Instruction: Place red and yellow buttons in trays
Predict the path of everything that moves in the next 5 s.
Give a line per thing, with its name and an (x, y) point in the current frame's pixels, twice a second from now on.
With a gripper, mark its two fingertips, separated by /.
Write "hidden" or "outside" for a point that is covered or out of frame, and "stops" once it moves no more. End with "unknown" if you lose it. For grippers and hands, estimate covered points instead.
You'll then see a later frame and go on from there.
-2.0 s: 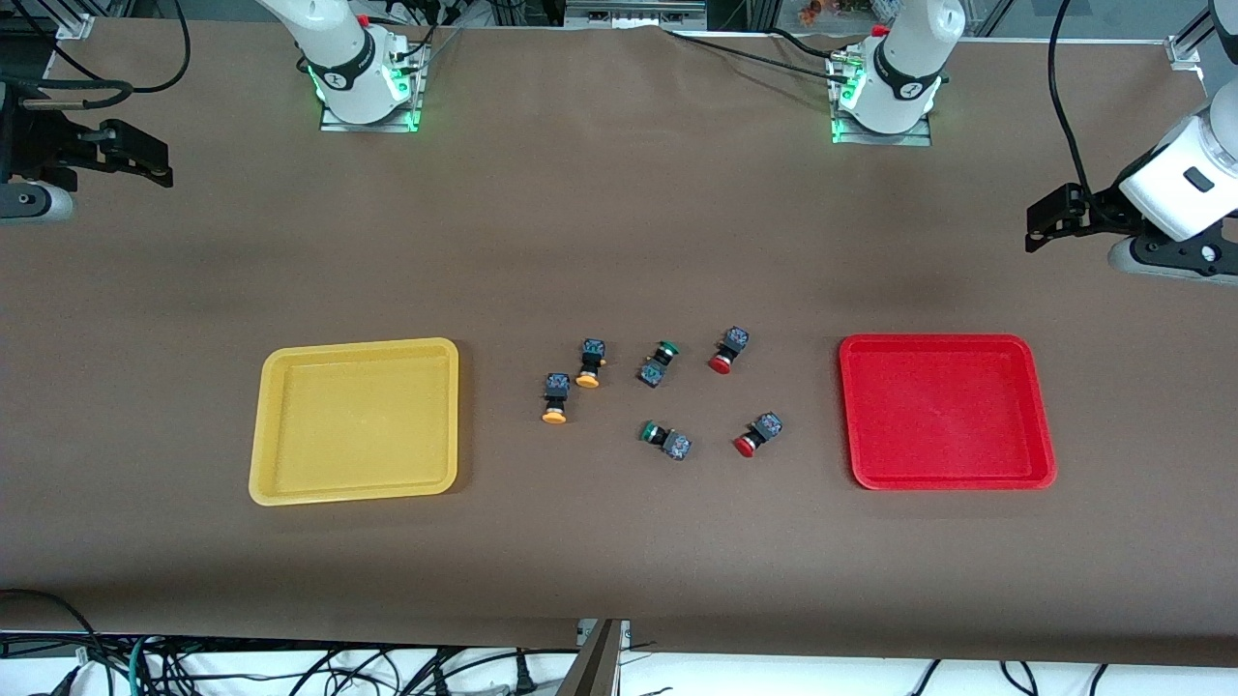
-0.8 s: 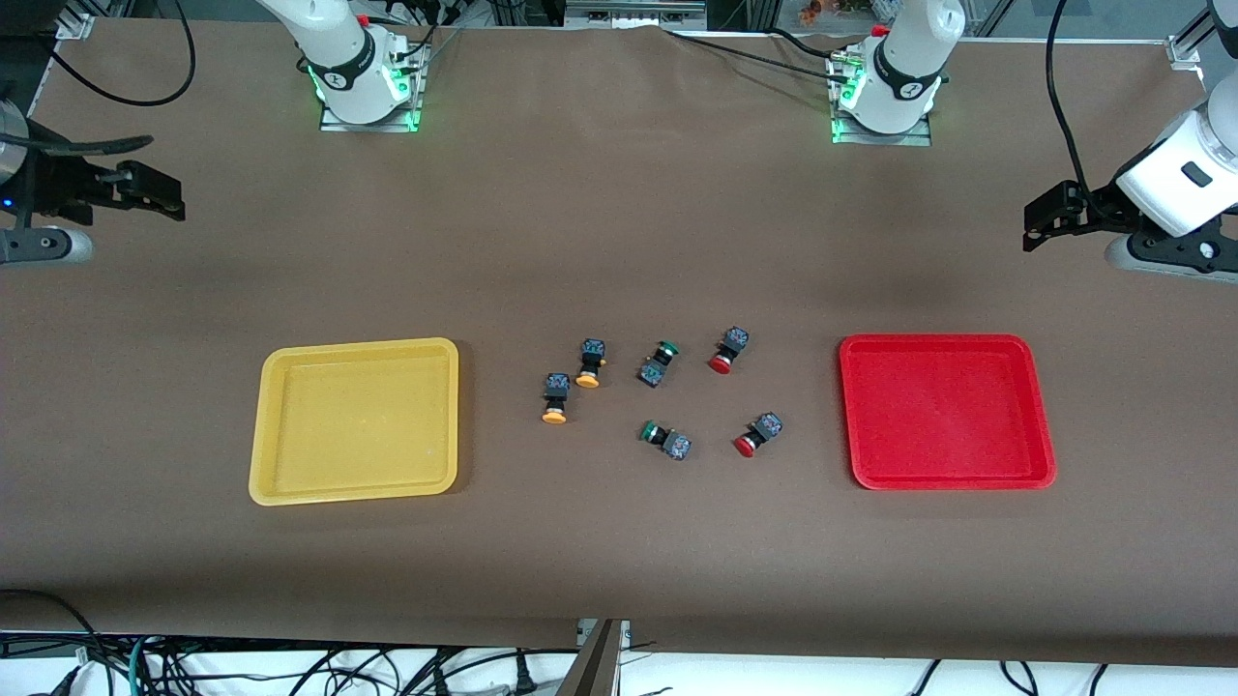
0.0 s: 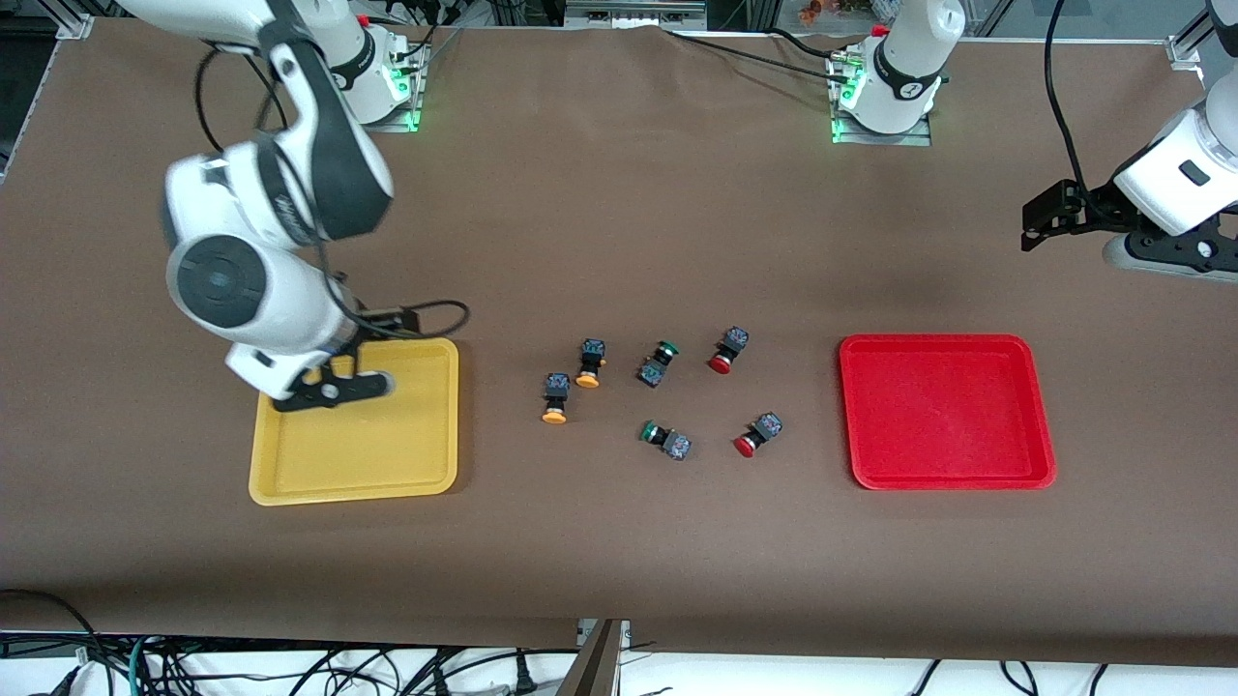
yellow push button: (590, 362) (590, 362) (590, 362) hidden hidden (504, 385) (364, 391) (310, 398) stops
robot's left gripper: (1026, 244)/(1106, 255) (1026, 244)/(1106, 255) (1021, 244)/(1101, 255) (878, 299)/(940, 319) (807, 357)/(861, 384) (772, 373)/(822, 402) (730, 383)/(772, 417) (746, 400)/(781, 442) (742, 410)/(773, 449) (769, 421)/(783, 439) (883, 391)/(900, 410)
robot's right gripper: (333, 343)/(399, 334) (449, 371)/(507, 375) (540, 357)/(590, 371) (567, 353)/(612, 367) (579, 361)/(602, 368) (495, 373)/(520, 378) (349, 390)/(374, 390) (295, 394)/(319, 394) (299, 397)/(345, 394) (400, 386)/(452, 391) (526, 374)/(577, 382)

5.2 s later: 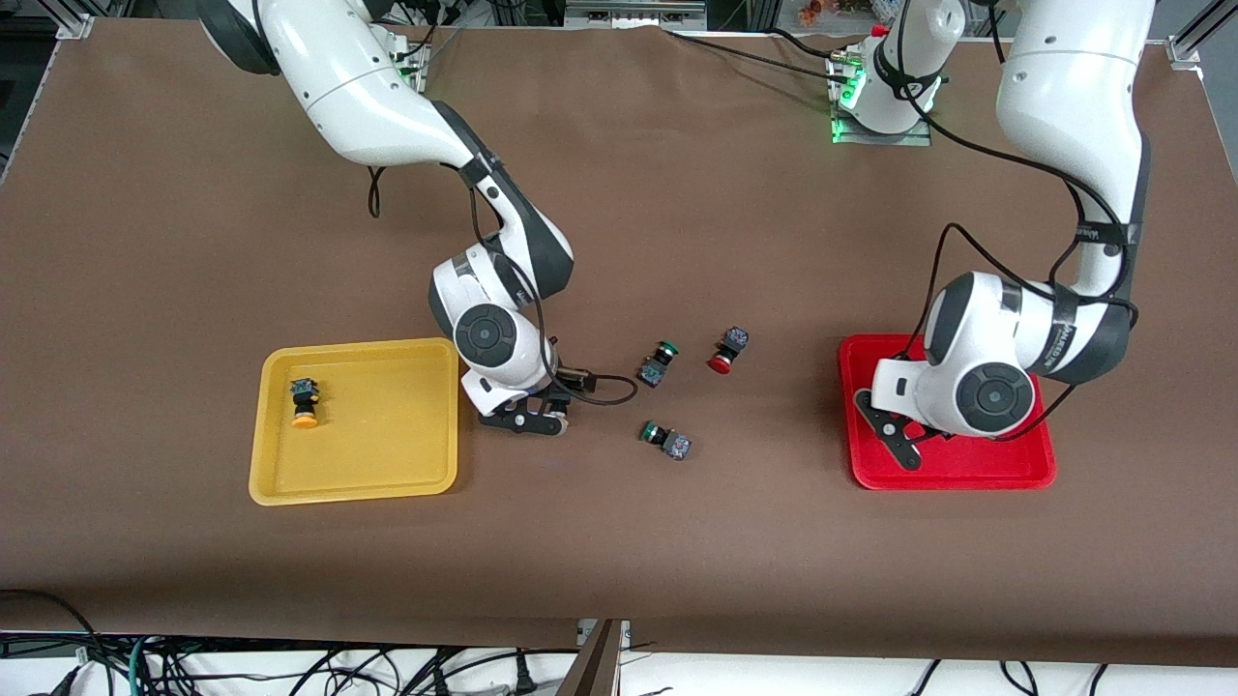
yellow push button: (557, 400) (557, 400) hidden (439, 413) (385, 407) stops
robot's left gripper: (902, 385)/(917, 404) (910, 387)/(925, 409) (858, 356)/(886, 402) (747, 328)/(786, 363) (693, 312)/(733, 338) (713, 325)/(737, 341) (749, 330)/(769, 341) (867, 342)/(888, 358) (900, 351)/(921, 368) (970, 390)/(987, 410) (976, 405)/(989, 426)
robot's right gripper: (529, 380)/(578, 388) (537, 388)/(577, 393) (538, 394)/(560, 397) (415, 400)/(439, 401) (368, 395)/(393, 395) (329, 385)/(386, 383) (218, 342)/(285, 334) (152, 268)/(228, 259) (93, 204)/(182, 193) (60, 165)/(150, 158) (76, 171)/(162, 164)

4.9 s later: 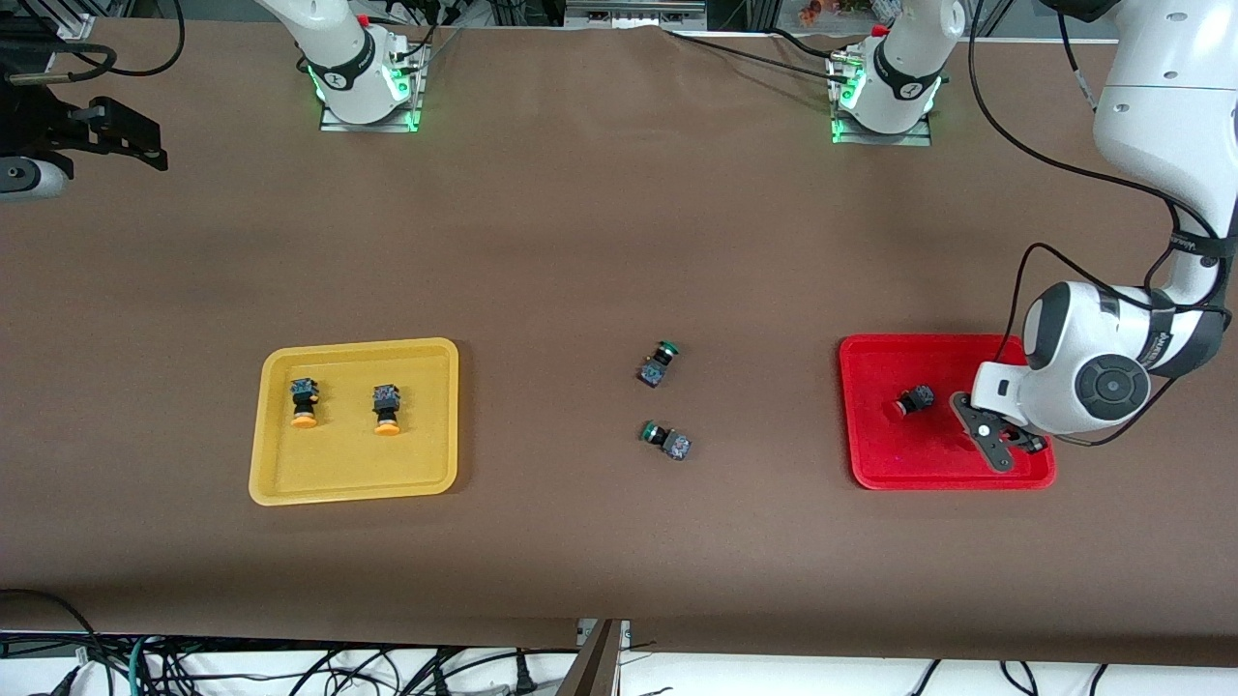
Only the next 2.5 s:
robot's left gripper: (983, 405)/(996, 425) (967, 396)/(993, 439) (960, 369)/(998, 420) (971, 327)/(1019, 381) (1000, 291)/(1077, 321) (1029, 255)/(1109, 264)

